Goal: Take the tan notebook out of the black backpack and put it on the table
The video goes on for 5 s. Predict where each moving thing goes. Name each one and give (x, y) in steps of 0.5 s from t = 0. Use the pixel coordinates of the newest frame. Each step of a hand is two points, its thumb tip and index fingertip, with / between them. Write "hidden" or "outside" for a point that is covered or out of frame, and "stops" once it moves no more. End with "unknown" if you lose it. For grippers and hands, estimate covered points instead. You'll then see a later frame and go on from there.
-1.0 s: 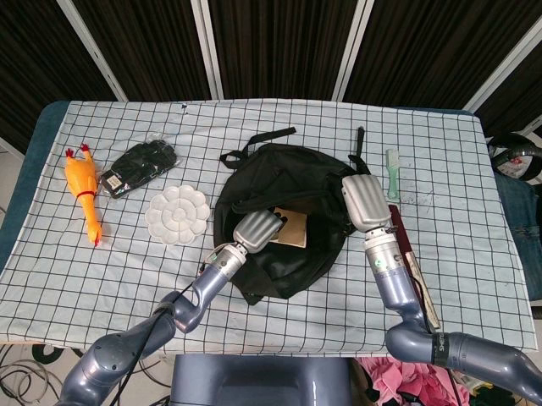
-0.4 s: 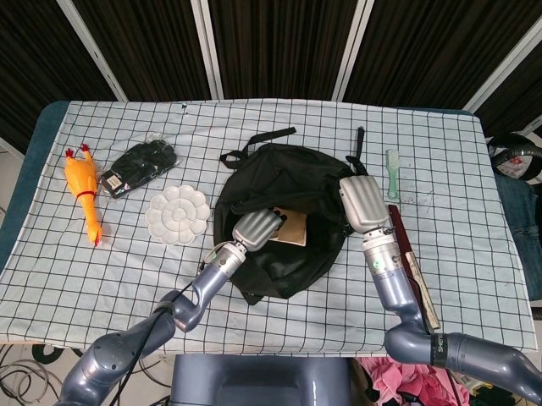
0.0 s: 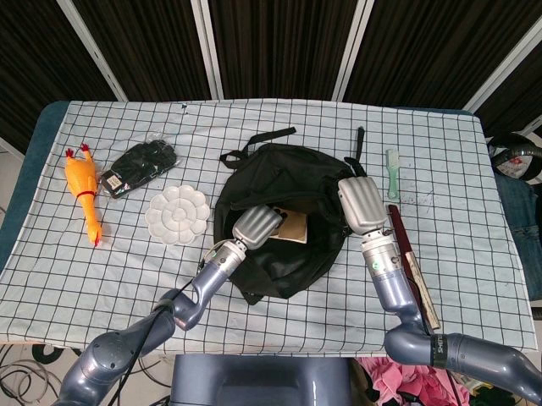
tan spiral notebook: (280, 223) (280, 222) (279, 222) (257, 224) (245, 208) (184, 172) (161, 149) (167, 153) (178, 156) (185, 185) (178, 204)
left robot hand: (278, 230)/(286, 215) (278, 228)/(286, 213) (273, 228)/(282, 217) (243, 231)/(252, 217) (222, 223)/(238, 203) (174, 180)/(175, 165) (149, 164)/(154, 147) (158, 166)/(163, 149) (173, 164)/(175, 153) (176, 195)/(179, 185) (158, 223)/(174, 198)
right robot hand: (331, 195)/(327, 180) (332, 195)/(328, 180) (332, 195)/(328, 180) (329, 196)/(325, 181) (331, 195)/(327, 180) (336, 196)/(332, 180) (329, 230)/(324, 208) (340, 277)/(333, 230) (418, 255)/(412, 200) (437, 242)/(441, 186) (435, 242)/(443, 187)

